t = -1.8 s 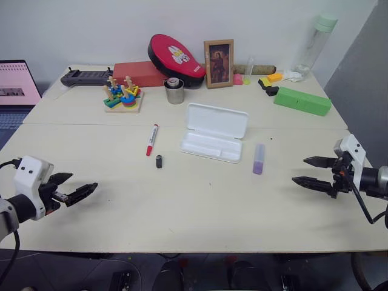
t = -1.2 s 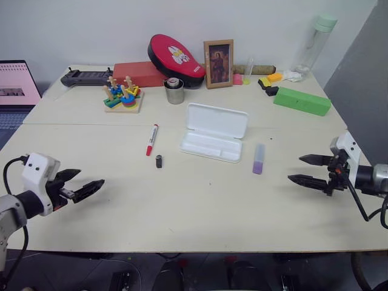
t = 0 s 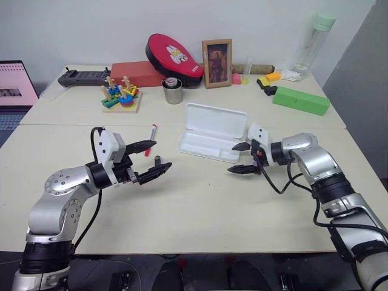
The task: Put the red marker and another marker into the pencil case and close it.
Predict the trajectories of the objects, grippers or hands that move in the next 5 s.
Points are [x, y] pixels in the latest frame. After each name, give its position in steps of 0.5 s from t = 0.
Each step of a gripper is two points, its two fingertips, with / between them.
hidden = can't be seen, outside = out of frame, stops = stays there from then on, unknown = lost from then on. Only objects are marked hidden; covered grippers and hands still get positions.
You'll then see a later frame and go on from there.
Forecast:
white plastic pencil case: [214, 133] [216, 132] [218, 132] [215, 142] [212, 153] [212, 156] stops
red and white marker: [152, 140] [152, 140] [152, 140] [152, 140] [152, 140] [152, 140] [152, 140] [152, 140] [152, 140] [151, 140] [144, 110]
left gripper: [156, 142]/[172, 163] [158, 144]/[172, 165] [158, 145]/[172, 165] [150, 156]/[164, 179] [145, 157]/[158, 180] [145, 156]/[159, 179] [135, 143]/[153, 158] [129, 131]/[152, 135] [144, 137]/[162, 139] [147, 138]/[156, 139] [144, 107]/[150, 110]
right gripper: [232, 149]/[227, 170] [229, 153]/[225, 167] [227, 157]/[225, 162] [231, 167]/[230, 172] [232, 176]/[232, 182] [229, 177]/[230, 188] [227, 158]/[227, 178] [229, 133]/[224, 162] [232, 124]/[225, 152] [233, 120]/[224, 147] [241, 118]/[231, 144]

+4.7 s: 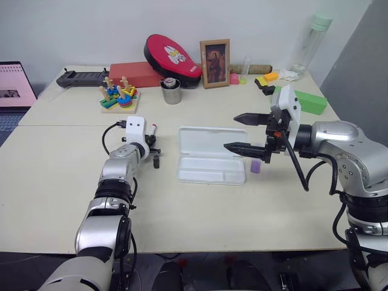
red and white marker: [150, 140] [140, 90] [214, 149] [217, 157] [212, 156] [209, 162] stops
purple highlighter: [259, 159] [259, 159] [259, 159] [259, 159] [259, 159] [259, 159] [259, 159] [259, 159] [259, 159] [271, 157] [291, 155]
left gripper: [148, 139]/[153, 139] [141, 85]/[148, 90] [218, 145]/[221, 152] [220, 153]/[222, 161] [216, 154]/[218, 161] [216, 159]/[218, 164] [223, 139]/[229, 158] [230, 124]/[242, 149] [226, 127]/[238, 152] [219, 127]/[231, 152] [188, 140]/[198, 165]
right gripper: [233, 119]/[223, 145] [247, 117]/[236, 144] [278, 107]/[263, 133] [282, 124]/[267, 150] [280, 124]/[265, 150] [279, 124]/[264, 150] [278, 136]/[261, 152] [278, 152]/[257, 154] [270, 161]/[250, 162] [275, 160]/[267, 162] [295, 156]/[289, 162]

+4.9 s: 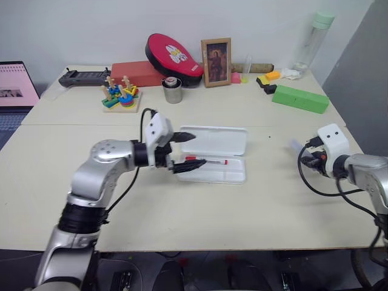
purple highlighter: [303, 153] [241, 162] [223, 167] [205, 171] [200, 173] stops
small black eraser: hidden [158, 161] [158, 161] [158, 161] [158, 161] [158, 161] [158, 161] [158, 161] [158, 160] [167, 157] [202, 162]
left gripper: [196, 136]/[207, 161] [155, 155]/[162, 181] [157, 157]/[166, 183] [158, 159]/[170, 186] [157, 155]/[171, 180] [155, 149]/[170, 169] [147, 147]/[168, 155] [152, 156]/[170, 160] [155, 157]/[162, 159] [163, 155]/[170, 158] [201, 159]/[205, 164]
right gripper: [308, 155]/[301, 160] [246, 158]/[244, 169] [227, 163]/[225, 172] [209, 168]/[207, 175] [199, 153]/[197, 170] [191, 134]/[188, 160] [193, 126]/[189, 155] [198, 125]/[193, 153] [201, 123]/[194, 151] [216, 123]/[207, 150] [244, 134]/[232, 158]

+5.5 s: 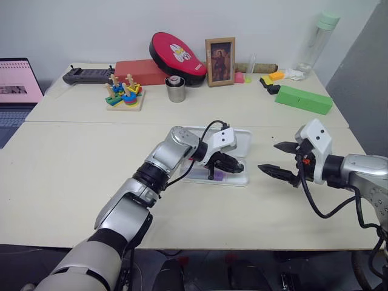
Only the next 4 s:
white plastic pencil case: [213, 156] [213, 156] [213, 156] [213, 156] [213, 156] [213, 156] [213, 159] [212, 165] [212, 169]
small black eraser: [238, 167] [238, 171] [239, 175] [234, 179] stops
left gripper: [239, 162]/[241, 170] [240, 166]/[241, 174] [241, 170]/[242, 178] [245, 160]/[249, 180] [227, 127]/[240, 145] [181, 115]/[199, 133] [164, 121]/[181, 138] [161, 131]/[176, 149] [160, 140]/[174, 159]
right gripper: [273, 145]/[258, 166] [275, 145]/[258, 165] [275, 144]/[258, 164] [275, 144]/[258, 164] [275, 124]/[259, 144] [247, 112]/[241, 122] [235, 128]/[234, 131] [230, 145]/[229, 148] [226, 161]/[225, 164]

